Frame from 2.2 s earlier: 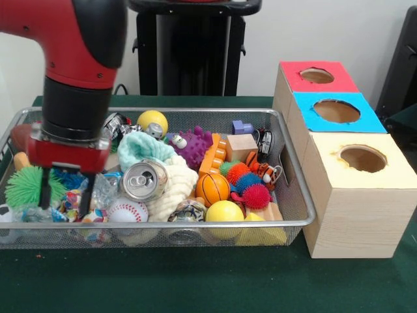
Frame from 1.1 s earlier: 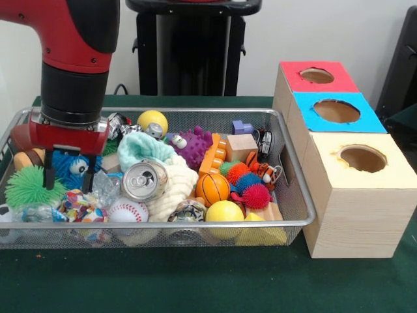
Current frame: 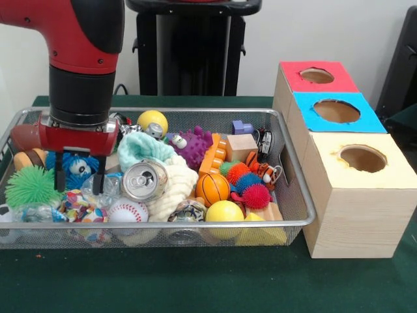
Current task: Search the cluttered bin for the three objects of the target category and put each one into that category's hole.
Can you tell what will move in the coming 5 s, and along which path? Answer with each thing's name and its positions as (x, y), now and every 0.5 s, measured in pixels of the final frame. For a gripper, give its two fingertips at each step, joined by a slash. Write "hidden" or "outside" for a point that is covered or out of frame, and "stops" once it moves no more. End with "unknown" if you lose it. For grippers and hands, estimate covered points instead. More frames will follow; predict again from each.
crushed clear plastic bottle: (102, 189) (102, 189) (102, 189) (104, 189) (109, 189) (107, 190) (104, 190) (98, 193) (94, 197) (92, 200) (91, 201)
crushed gold can: (145, 181) (145, 181) (145, 181) (148, 182) (154, 183) (153, 184) (149, 185) (144, 188) stops
white baseball: (128, 216) (128, 216) (128, 216) (131, 216) (138, 218) (136, 218) (134, 219) (131, 220) stops
gripper: (87, 194)/(60, 192) (87, 198)/(59, 196) (88, 208)/(60, 206) (98, 208)/(70, 207) (117, 212)/(90, 211) (116, 213)/(88, 212) (109, 213)/(82, 212) (104, 218)/(76, 217) (96, 224)/(69, 222) (94, 228)/(67, 226) (95, 232)/(68, 231)

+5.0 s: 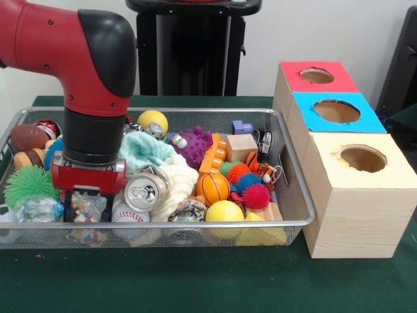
colorful polka-dot cloth: (84, 220) (91, 215) (91, 211) (89, 214) (86, 218) (89, 210) (95, 187) (107, 143) (124, 103) (157, 90) (223, 82)
crushed clear plastic bottle: (91, 202) (102, 187) (99, 182) (103, 184) (110, 187) (114, 181) (121, 161) (117, 166) (120, 176) stops
crushed gold can: (147, 189) (160, 174) (160, 175) (157, 185) (153, 198) stops
white baseball: (130, 220) (144, 208) (141, 207) (137, 212) (131, 218) stops
gripper: (94, 232)/(67, 231) (111, 212)/(86, 211) (109, 203)/(84, 202) (105, 209)/(80, 208) (97, 231)/(72, 230) (89, 231)/(89, 231) (100, 205)/(100, 205) (118, 138)/(118, 138) (132, 97)/(132, 97) (172, 85)/(172, 85) (237, 76)/(237, 76)

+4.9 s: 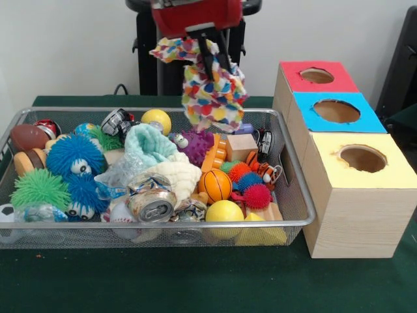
colorful polka-dot cloth: (209, 85) (273, 75) (314, 75) (324, 92) (334, 102) (335, 107) (339, 110) (364, 113) (388, 113) (380, 119) (368, 124)
gripper: (219, 79)/(219, 79) (289, 67)/(289, 67) (328, 68)/(328, 68) (338, 86)/(338, 86) (347, 95)/(347, 95) (346, 103)/(346, 103) (346, 109)/(346, 109) (374, 112)/(374, 112) (403, 111)/(403, 111) (395, 122)/(395, 122) (375, 128)/(375, 128)

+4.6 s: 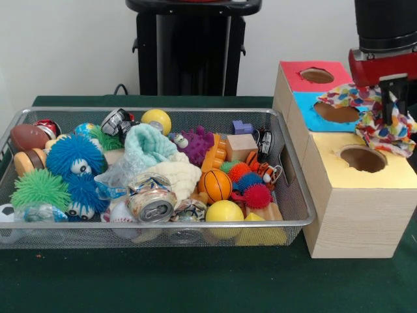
colorful polka-dot cloth: (379, 120) (366, 125) (355, 132) (351, 141) (356, 145) (358, 149) (354, 151) (354, 155) (353, 150) (355, 147) (356, 147)
gripper: (389, 125)/(389, 125) (372, 128)/(372, 128) (358, 137)/(358, 137) (349, 153)/(349, 153) (355, 158)/(355, 158) (362, 169)/(362, 169) (358, 191)/(352, 191) (365, 194)/(346, 194) (367, 176)/(345, 176) (373, 136)/(352, 136) (369, 108)/(369, 108)

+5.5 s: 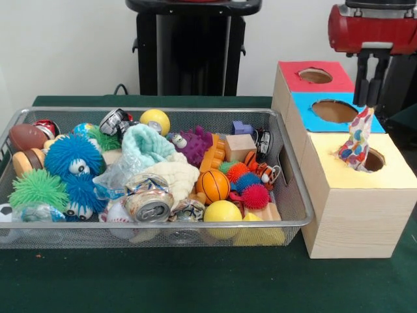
gripper: (357, 105)/(357, 105) (293, 111)/(293, 111) (220, 109)/(220, 109) (166, 95)/(166, 95) (156, 97)/(156, 97) (143, 104)/(143, 104) (112, 110)/(112, 110) (99, 123)/(99, 123) (115, 141)/(95, 138) (116, 147)/(93, 144) (112, 149)/(89, 147)

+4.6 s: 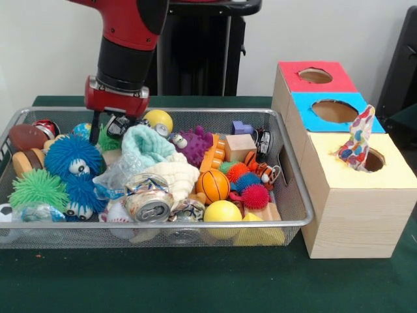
blue spiky ball with eyes: (73, 160) (73, 160) (73, 160) (72, 160) (73, 160) (76, 161) (80, 161) (95, 154) (140, 140) (207, 124) (251, 123)
mint and cream fuzzy sock: (160, 170) (160, 170) (160, 170) (160, 170) (160, 170) (160, 170) (160, 170) (161, 170) (171, 171) (180, 173) (179, 173)
gripper: (116, 147)/(93, 144) (110, 150)/(87, 147) (90, 155)/(66, 152) (65, 160)/(40, 156) (64, 166)/(40, 162) (69, 168)/(57, 167) (72, 170)/(72, 170) (108, 161)/(108, 161) (158, 146)/(158, 146) (219, 122)/(219, 122) (247, 120)/(247, 120)

